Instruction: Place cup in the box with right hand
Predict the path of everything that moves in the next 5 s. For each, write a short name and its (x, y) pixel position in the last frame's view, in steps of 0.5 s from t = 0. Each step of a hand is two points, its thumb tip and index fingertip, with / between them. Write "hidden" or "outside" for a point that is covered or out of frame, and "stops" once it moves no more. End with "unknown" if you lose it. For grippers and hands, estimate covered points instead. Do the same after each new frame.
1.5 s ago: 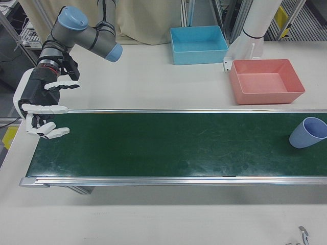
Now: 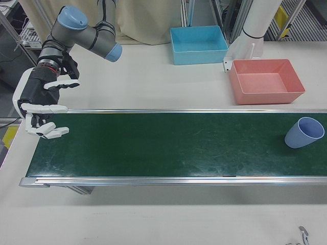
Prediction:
blue plastic cup: (304, 133) (303, 133) (301, 133) (300, 133) (299, 133) (297, 133) (295, 133) (293, 133) (291, 133) (289, 133) (288, 133)
robot hand: (79, 83)/(68, 109) (79, 83)/(68, 109) (79, 83)/(68, 109) (79, 83)/(68, 109) (80, 83)/(68, 110) (80, 83)/(69, 109) (81, 83)/(70, 108) (83, 81)/(72, 105) (87, 77)/(77, 98) (91, 72)/(81, 91) (95, 83)/(87, 101)

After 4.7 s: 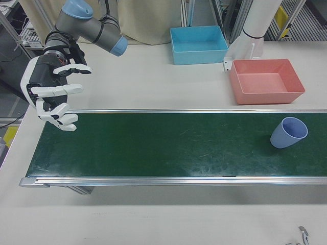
blue plastic cup: (289, 133) (287, 133) (286, 133) (284, 133) (282, 133) (281, 133) (279, 133) (277, 133) (275, 133) (274, 133) (272, 133)
robot hand: (92, 71)/(83, 88) (97, 89)/(90, 107) (111, 99)/(107, 112) (131, 106)/(130, 118) (170, 103)/(169, 122) (209, 101)/(208, 126) (238, 101)/(238, 131) (245, 107)/(244, 137) (246, 108)/(246, 141) (245, 107)/(246, 144) (244, 106)/(246, 147)

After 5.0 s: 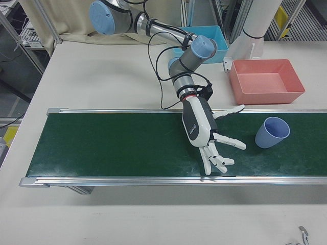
blue plastic cup: (272, 133) (270, 133) (268, 133) (267, 133) (265, 133) (263, 133) (262, 133) (260, 133) (258, 133) (257, 133) (255, 133)
robot hand: (244, 106)/(246, 147) (244, 109)/(245, 147) (244, 111)/(246, 146) (247, 111)/(249, 146) (250, 111)/(252, 146) (252, 111)/(255, 147) (254, 111)/(259, 149) (257, 112)/(262, 149) (260, 111)/(264, 148) stops

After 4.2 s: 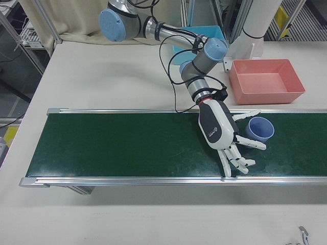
blue plastic cup: (258, 133) (256, 133) (255, 133) (254, 131) (253, 130) (254, 127) (264, 111) (275, 89) (286, 66) (284, 61) (278, 61)
robot hand: (261, 111)/(266, 148) (260, 111)/(265, 148) (259, 112)/(265, 147) (255, 116)/(263, 144) (251, 119)/(262, 141) (250, 120)/(263, 136) (259, 107)/(276, 118) (270, 85)/(288, 93) (281, 63)/(301, 67) (279, 58)/(298, 62) (273, 59)/(291, 64)

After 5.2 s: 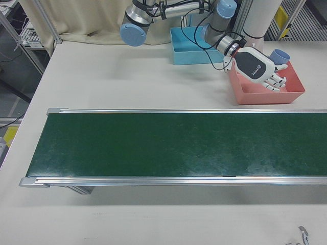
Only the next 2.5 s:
blue plastic cup: (274, 62) hidden hidden hidden hidden (248, 73)
robot hand: (270, 59)/(287, 66) (266, 62)/(283, 67) (262, 65)/(279, 68) (248, 73)/(265, 76) (207, 98)/(224, 102) (165, 123)/(183, 128)

